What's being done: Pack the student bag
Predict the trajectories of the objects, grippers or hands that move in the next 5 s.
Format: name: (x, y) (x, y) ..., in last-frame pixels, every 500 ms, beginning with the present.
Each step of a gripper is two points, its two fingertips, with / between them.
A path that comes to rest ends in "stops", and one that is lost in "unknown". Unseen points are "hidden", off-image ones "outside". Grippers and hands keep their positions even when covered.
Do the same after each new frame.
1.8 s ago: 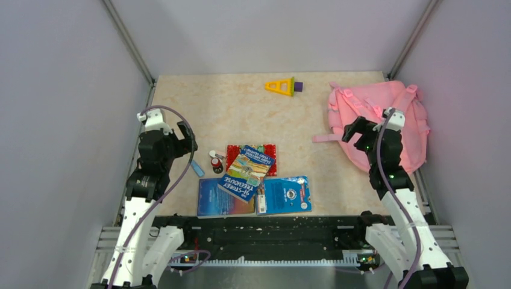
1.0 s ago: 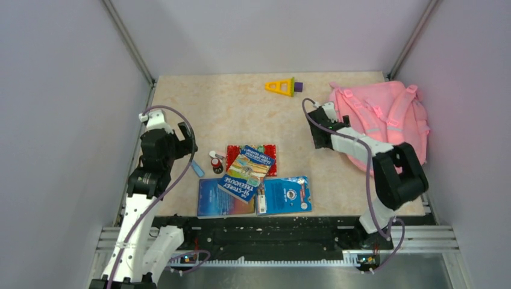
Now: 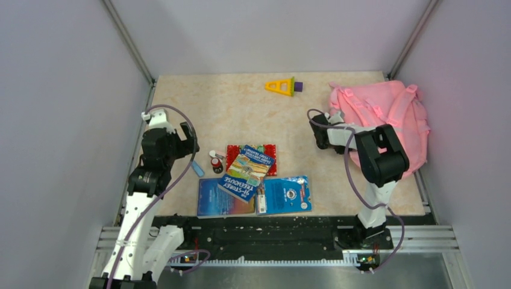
pink backpack: (379, 128) (374, 120) (324, 118) (274, 117) (280, 115) (286, 114) (295, 118) (295, 118) (295, 118) (306, 125) (320, 134)
robot's left gripper: (172, 144)/(195, 138) (193, 142)/(213, 142) (208, 125)/(227, 131) (242, 126)/(257, 144) (232, 104)/(255, 122) (226, 106)/(248, 116) (257, 123)/(272, 131) (272, 133)/(283, 138) (279, 136)/(284, 138) (285, 135)/(286, 136) (257, 123)/(272, 132)
robot's right gripper: (359, 149)/(360, 148) (357, 138)/(359, 138) (322, 130)/(323, 129) (297, 138)/(299, 137) (296, 141)/(297, 141) (289, 133)/(290, 132) (296, 136)/(297, 136) (295, 137)/(297, 137) (293, 137)/(297, 137) (294, 139)/(308, 137) (330, 136)/(355, 142)

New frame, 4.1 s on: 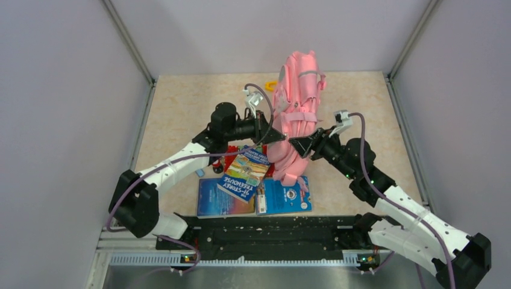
pink backpack: (295, 118) (309, 127) (323, 136) (333, 141) (333, 141) (334, 141) (348, 134) (344, 133) (334, 130) (329, 130) (329, 131)
robot's left gripper: (283, 136)/(283, 136) (282, 136)/(288, 138) (247, 116)/(264, 127) (233, 124)/(253, 133) (230, 124)/(250, 130) (230, 125)/(251, 131) (231, 126)/(251, 132) (231, 127)/(251, 132) (243, 130)/(259, 134) (285, 140)/(294, 147) (309, 134)/(317, 138)
robot's right gripper: (290, 138)/(300, 136) (303, 137)/(318, 138) (340, 136)/(366, 144) (318, 132)/(344, 132) (289, 166)/(309, 156) (298, 171)/(305, 167) (316, 159)/(317, 159) (306, 144)/(307, 144) (314, 92)/(315, 92) (299, 102)/(300, 102) (294, 105)/(294, 105)

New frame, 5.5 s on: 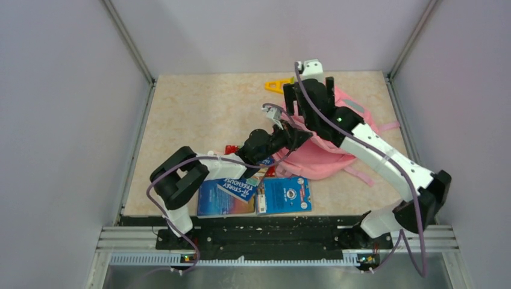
pink backpack: (326, 133) (315, 133) (311, 133) (319, 136) (334, 138) (339, 138) stops
91-Storey Treehouse book: (245, 173) (236, 175) (233, 175) (231, 176) (231, 176) (231, 176) (231, 176) (231, 176) (236, 174) (238, 172) (242, 170)
red patterned book: (250, 160) (242, 160) (240, 160) stops
robot's left gripper: (312, 133)/(312, 133) (293, 132)/(293, 132) (288, 135)/(288, 135) (304, 122)/(304, 122) (310, 119)/(317, 124) (248, 138)/(267, 144) (208, 166)/(227, 161) (208, 179)/(226, 172) (217, 180)/(233, 173) (220, 181)/(234, 173) (225, 176)/(231, 172)
robot's right gripper: (293, 101)/(320, 96) (301, 138)/(326, 131) (291, 142)/(311, 130) (318, 130)/(321, 130) (334, 135)/(336, 135) stops

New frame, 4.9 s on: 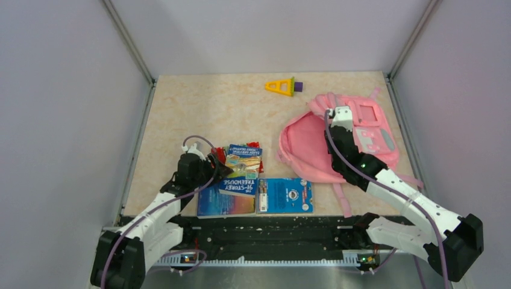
91-Storey Treehouse book: (242, 170) (245, 170) (246, 169) (250, 170) (255, 171) (258, 171) (261, 172) (265, 173) (270, 174) (270, 174) (269, 167)
light blue book: (285, 196) (287, 196) (288, 196) (292, 197) (296, 198) (298, 199) (302, 200) (307, 200) (312, 200) stops
robot's left gripper: (223, 176)/(232, 170) (228, 170)/(228, 170) (231, 170)/(231, 170) (234, 169)/(235, 169) (239, 171)/(242, 170) (241, 169)/(245, 167) (246, 170)/(249, 168) (251, 174)/(256, 171) (245, 174)/(255, 171) (254, 173)/(263, 169) (260, 170)/(260, 170)

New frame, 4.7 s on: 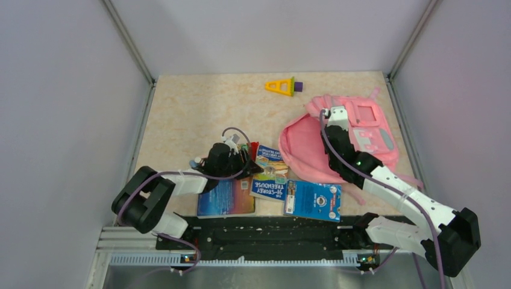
91-Storey Treehouse book: (271, 173) (267, 162) (266, 152) (286, 152) (311, 151) (327, 147) (336, 135) stops
robot's left gripper: (258, 172)/(263, 170) (255, 168)/(257, 167) (252, 149)/(254, 150) (274, 152)/(276, 152) (302, 149)/(304, 148) (316, 142)/(319, 140) (322, 133)/(325, 132) (316, 136)/(329, 132) (294, 137)/(310, 142) (242, 143)/(260, 143) (210, 150)/(227, 143)

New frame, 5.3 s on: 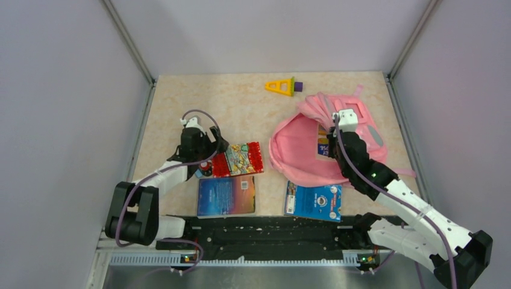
red patterned book: (237, 160) (237, 160) (249, 161) (260, 162) (267, 160) (270, 158) (265, 154) (248, 141) (262, 139) (297, 147) (311, 142)
robot's left gripper: (210, 151)/(227, 143) (211, 152)/(228, 145) (231, 153)/(244, 149) (237, 158)/(251, 153) (247, 156)/(257, 151) (255, 154)/(260, 152) (255, 154)/(257, 154) (231, 140)/(234, 139) (244, 134)/(246, 134) (282, 143)/(284, 142) (299, 136)/(301, 136)

